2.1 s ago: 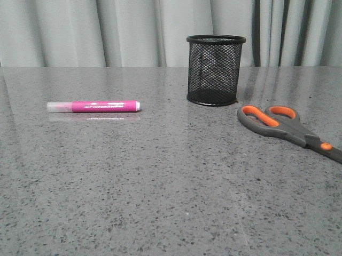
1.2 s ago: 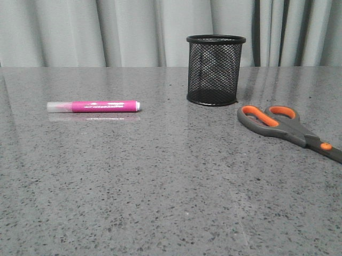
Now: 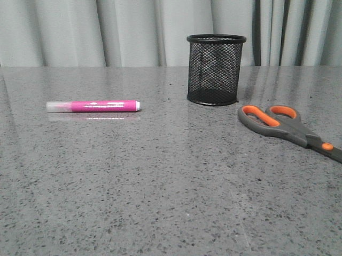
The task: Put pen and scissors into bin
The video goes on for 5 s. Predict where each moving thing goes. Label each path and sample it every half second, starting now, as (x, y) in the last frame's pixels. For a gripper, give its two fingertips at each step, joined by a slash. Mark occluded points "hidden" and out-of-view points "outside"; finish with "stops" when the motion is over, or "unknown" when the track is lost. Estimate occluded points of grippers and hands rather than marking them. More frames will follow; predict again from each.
pink pen: (94, 107) (94, 107) (94, 107) (94, 107) (94, 107) (94, 107) (94, 107) (88, 107) hidden (225, 2) (225, 28)
robot's left gripper: outside outside outside outside (53, 33)/(54, 40) (105, 91)/(102, 102) (108, 106)/(104, 116) (101, 109)/(100, 112) outside outside (244, 19)/(249, 18)

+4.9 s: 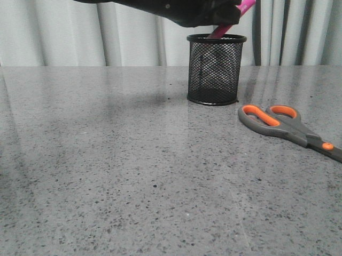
pink pen: (225, 28) (226, 29) (218, 59) stops
grey and orange scissors: (302, 134) (302, 134) (302, 134) (302, 134) (302, 134) (302, 134) (302, 134) (302, 134) (302, 123) (301, 94) (286, 17)
robot's left gripper: (243, 18)/(248, 17) (243, 18)/(250, 17) outside outside outside stops
robot's right gripper: outside outside outside outside outside (317, 91)/outside (303, 118)/(337, 110) (286, 141)/(318, 130) (285, 153)/(315, 141) (294, 145)/(306, 140) outside

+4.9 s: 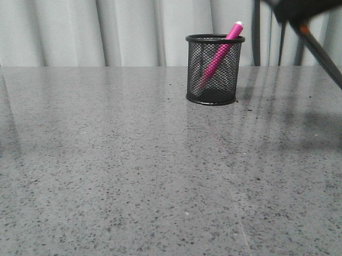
grey and orange scissors: (297, 20) (247, 3) (224, 1) (221, 21) (221, 27) (207, 39) (203, 42) stops
robot's right gripper: (278, 13)/(293, 11) outside outside (210, 19)/(222, 19) (209, 19)/(224, 19) (214, 12)/(233, 12) outside outside stops

